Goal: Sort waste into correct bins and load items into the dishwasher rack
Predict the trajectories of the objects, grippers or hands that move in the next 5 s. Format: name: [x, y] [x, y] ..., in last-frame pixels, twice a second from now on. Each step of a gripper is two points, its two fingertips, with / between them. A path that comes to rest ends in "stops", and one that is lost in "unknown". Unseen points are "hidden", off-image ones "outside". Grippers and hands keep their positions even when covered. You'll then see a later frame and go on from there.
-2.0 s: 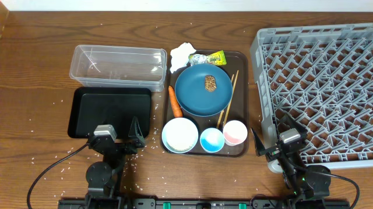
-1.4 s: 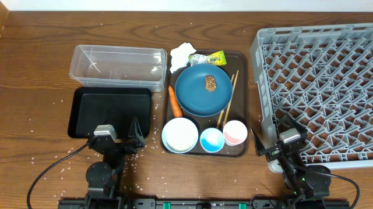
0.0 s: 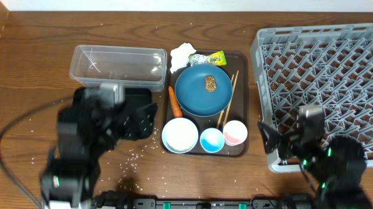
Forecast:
light blue cup: [212, 140] [212, 140] [212, 140] [211, 140] [210, 140] [208, 136] [208, 111] [221, 97] [222, 101] [234, 84] [295, 106]
robot's left gripper: [129, 101]/[158, 105] [174, 108]/[201, 114] [193, 124]/[210, 131] [198, 128]/[204, 131] [202, 133]/[205, 135] [200, 138]/[201, 139] [194, 96]/[195, 96] [215, 93]/[215, 93] [217, 97]/[217, 97] [197, 78]/[216, 86] [187, 82]/[207, 86]
robot's right gripper: [260, 121]/[290, 112] [261, 95]/[289, 100] [281, 101]/[307, 115] [281, 103]/[308, 117] [281, 103]/[308, 117] [282, 103]/[310, 117] [268, 101]/[291, 106] [243, 116]/[241, 91] [228, 114]/[226, 94] [242, 92]/[247, 81] [335, 108]/[350, 120]

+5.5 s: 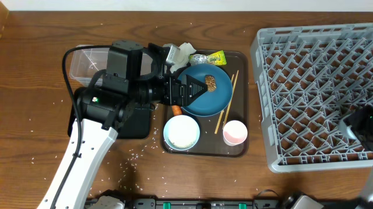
light blue cup: [352, 127] [338, 132] [337, 132] hidden hidden hidden hidden hidden [337, 132] stops
pink cup: [235, 132] [235, 132] [235, 132] [229, 125] [219, 112] [209, 99] [204, 93] [234, 84] [305, 78] [339, 107] [367, 130]
robot's left gripper: [186, 84]/[207, 88] [184, 96]/[209, 102] [208, 119]/[229, 129] [223, 131]/[224, 131] [204, 94]/[205, 94] [201, 87]/[201, 87] [202, 90]/[202, 90] [198, 80]/[202, 87] [193, 76]/[199, 82] stops
robot's right gripper: [349, 123]/[360, 138] [340, 104]/[357, 126] [331, 87]/[348, 106] [330, 87]/[347, 106] [300, 86]/[321, 93] [233, 103]/[246, 80] [208, 110]/[213, 86] [227, 97]/[235, 82] [328, 86]/[345, 95] outside [372, 114]/outside

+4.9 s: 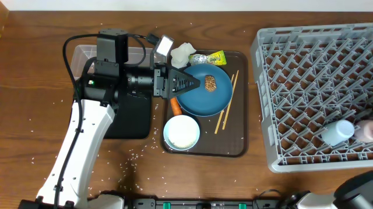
dark blue plate: [203, 89] [203, 89] [203, 89] [203, 89] [205, 91] [208, 98] [210, 99] [202, 94] [124, 108] [103, 106] [94, 102]
brown food scrap: [210, 83] [210, 83] [210, 83] [210, 83] [213, 86] [220, 95] [223, 97] [216, 91] [135, 99] hidden hidden
wooden chopstick: [224, 104] [224, 104] [224, 104] [224, 104] [227, 106] [235, 114] stops
wooden chopstick: [231, 100] [231, 100] [231, 100] [231, 100] [233, 101] [241, 104] stops
robot's left gripper: [193, 78]/[199, 83] [182, 81]/[198, 84] [167, 92]/[189, 96] [170, 96]/[188, 98] [179, 98]/[187, 99] [182, 96]/[183, 96] [184, 96]/[184, 96] [172, 87]/[173, 88] [87, 106]/[88, 106] [78, 98]/[78, 98] [81, 92]/[81, 92]
robot's right gripper: outside [353, 76]/[365, 96] [306, 73]/[328, 86] [305, 76]/[327, 89] stops

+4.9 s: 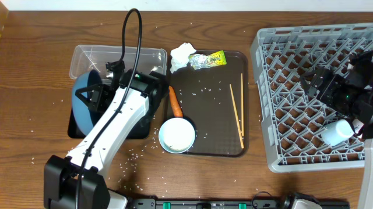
dark blue plate: [88, 103] [129, 96] [170, 89] [200, 87] [225, 83] [308, 44] [359, 36] [349, 54] [331, 62] stops
robot's left gripper: [80, 92]/[80, 92] [80, 94]/[80, 94] [126, 74]/[127, 74] [170, 78]/[171, 78] [163, 76]/[190, 82] [157, 76]/[192, 83] [154, 80]/[189, 87] [154, 80]/[190, 87] [151, 85]/[187, 92] [128, 86]/[166, 93] [86, 111]/[129, 113]
robot's right gripper: [303, 78]/[327, 91] [302, 78]/[326, 91] [271, 77]/[288, 76] [227, 90]/[244, 80] [240, 78]/[240, 78] outside outside [356, 46]/outside [308, 49]/[336, 34] [242, 75]/[260, 70] [226, 103]/[238, 103]

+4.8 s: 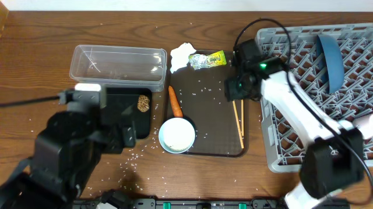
wooden chopstick: [237, 116] [234, 116] [232, 116] [234, 113] [251, 99] [268, 85] [278, 76] hidden hidden hidden hidden
wooden chopstick: [242, 105] [242, 105] [242, 105] [242, 105] [242, 105] [242, 105] [242, 105] [242, 105] [240, 105] [231, 105] [273, 73]
robot's right gripper: [227, 95]/[243, 93] [231, 110]/[235, 110] [231, 102]/[231, 102] [223, 112]/[236, 111] [229, 117]/[229, 117] [269, 74]/[269, 74] [265, 85]/[274, 84] [234, 100]/[244, 99] [235, 109]/[243, 109] [231, 108]/[231, 108] [274, 72]/[274, 72]

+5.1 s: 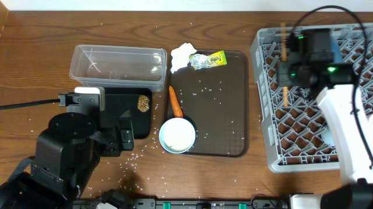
wooden chopstick: [284, 64] [275, 84] [271, 90] stops
yellow foil wrapper: [207, 59] [207, 59] [207, 59] [207, 59] [207, 59] [207, 61] [198, 58] [189, 54] hidden [142, 72] [142, 72]
crumpled white napkin: [182, 56] [182, 56] [182, 56] [182, 56] hidden [182, 58] hidden hidden [185, 64] [185, 64] hidden
robot's left gripper: [86, 111]/[129, 113] [86, 111]/[129, 113] [94, 104]/[136, 107] [138, 67]/[174, 74] [194, 52]/[213, 65] [204, 60]/[216, 69] [206, 66]/[207, 67] [158, 58]/[159, 58] [152, 54]/[169, 60] [188, 61]/[201, 71] [189, 65]/[195, 69]
robot's right gripper: [287, 72]/[287, 72] [266, 84]/[279, 82] [254, 72]/[271, 70] [291, 67]/[323, 77] [292, 79]/[324, 90] [291, 82]/[323, 94] stops

